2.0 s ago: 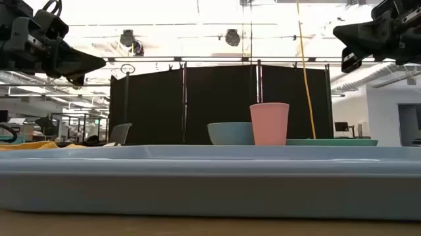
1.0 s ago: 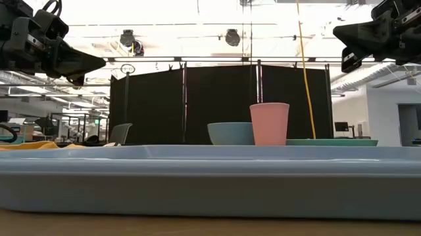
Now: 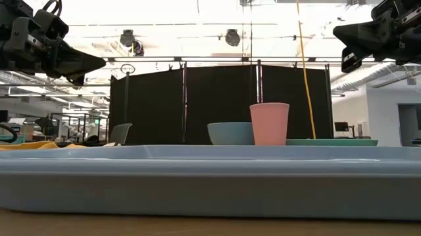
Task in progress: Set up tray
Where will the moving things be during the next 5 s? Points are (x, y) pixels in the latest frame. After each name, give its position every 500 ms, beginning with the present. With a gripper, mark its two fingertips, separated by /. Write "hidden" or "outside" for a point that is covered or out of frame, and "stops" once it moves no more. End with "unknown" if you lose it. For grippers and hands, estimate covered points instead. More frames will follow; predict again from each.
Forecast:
robot's right gripper: (335, 51)/(335, 51) (335, 51)/(335, 51) (335, 51)/(335, 51) (335, 51)/(335, 51) (335, 50)/(335, 50) (327, 45)/(327, 45) (323, 58)/(325, 60) (325, 108)/(334, 105) (324, 123)/(333, 123) (314, 129)/(321, 129) (326, 147)/(331, 146)

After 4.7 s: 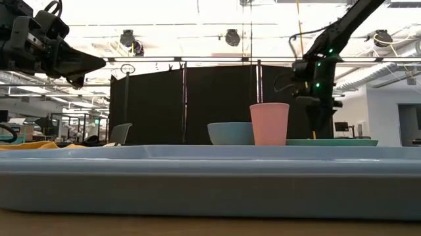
green plate: (328, 144) (326, 140) (325, 136) (307, 123) (290, 111) (304, 71) (326, 32) (375, 87) (382, 128) (376, 137) (374, 140)
blue bowl: (235, 134) (235, 134) (235, 134) (230, 134) (225, 134) stops
robot's right gripper: (318, 138)/(324, 138) (334, 152)/(338, 151) (334, 159)/(336, 159) (325, 144)/(325, 144) (317, 107)/(317, 107) (308, 77)/(308, 77) (311, 47)/(311, 47) (345, 91)/(345, 91) (356, 122)/(356, 122) (355, 134)/(355, 134) (354, 134)/(353, 135)

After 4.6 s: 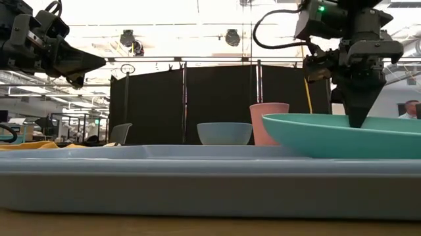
robot's left gripper: (106, 62)/(105, 61) (106, 62)/(105, 61) (106, 62)/(105, 61) (106, 61)/(105, 60) (108, 61)/(107, 59) (128, 77)/(128, 76) (188, 76)/(190, 75) (213, 106)/(224, 104) (209, 125)/(220, 127) (206, 134)/(218, 136) (208, 141)/(218, 144)
robot's right gripper: (356, 135)/(356, 135) (354, 134)/(352, 136) (361, 117)/(356, 122) (312, 37)/(312, 37) (298, 50)/(298, 50) (299, 48)/(299, 48) (300, 44)/(300, 44) (300, 44)/(300, 44) (299, 49)/(299, 49) stops

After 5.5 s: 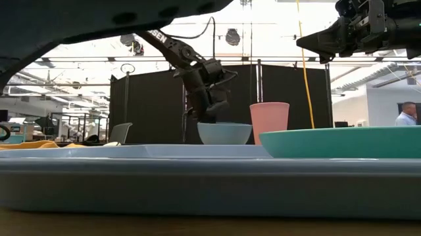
blue bowl: (224, 134) (219, 110) (220, 72) (245, 24) (309, 51) (322, 76) (319, 85) (262, 44) (240, 58) (249, 56) (257, 53)
robot's left gripper: (216, 139)/(217, 139) (212, 112)/(212, 112) (209, 80)/(209, 80) (253, 42)/(253, 41) (303, 70)/(303, 69) (344, 86)/(344, 86) (292, 88)/(292, 88) (245, 28)/(245, 29) (228, 43)/(229, 43) (241, 37)/(241, 37) (244, 34)/(244, 35)
robot's right gripper: (299, 47)/(299, 47) (299, 47)/(299, 47) (299, 46)/(299, 46) (316, 35)/(316, 35) (307, 45)/(307, 45) (307, 52)/(307, 52) (307, 47)/(307, 47) (284, 22)/(284, 22) (274, 34)/(279, 33) (269, 50)/(280, 46) (268, 51)/(272, 50)

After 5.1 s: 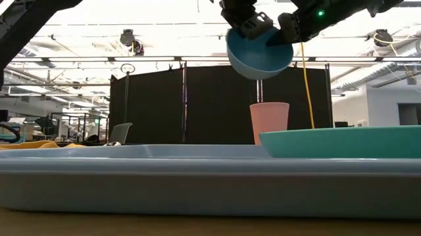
blue bowl: (259, 52) (268, 54) (278, 56) (299, 25) (334, 14) (370, 37) (380, 82) (387, 96) (392, 105) (394, 107) (396, 106)
robot's left gripper: (244, 34)/(244, 35) (245, 20)/(251, 28) outside (189, 7)/(189, 7) (146, 36)/(146, 36) (139, 57)/(138, 57) (137, 54)/(137, 54) stops
robot's right gripper: (271, 49)/(271, 49) (270, 50)/(270, 50) (278, 57)/(278, 57) (281, 31)/(281, 31) (304, 23)/(304, 23) (325, 67)/(325, 67) (326, 104)/(326, 104) (341, 126)/(341, 126) (350, 137)/(349, 137) (350, 136)/(347, 137) (348, 96)/(339, 106)

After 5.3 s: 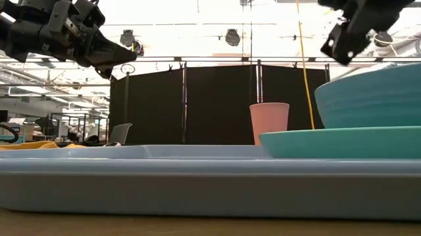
pink cup: (270, 127) (270, 127) (270, 127) (270, 127) (270, 127) (270, 127) (270, 127) (270, 127) (268, 126) (266, 103) (264, 71)
robot's left gripper: (137, 55)/(137, 54) (137, 56)/(137, 55) (136, 63)/(136, 62) (140, 89)/(140, 88) (211, 77)/(211, 77) (270, 72)/(269, 73) (275, 90)/(271, 95) (274, 108)/(270, 112) (273, 122)/(270, 126) (268, 112)/(268, 112) (259, 68)/(259, 68)
robot's right gripper: (349, 36)/(336, 53) (345, 23)/(341, 26) (326, 52)/(325, 52) (321, 51)/(321, 51) (319, 49)/(319, 49) (319, 53)/(319, 53) (320, 61)/(320, 61) stops

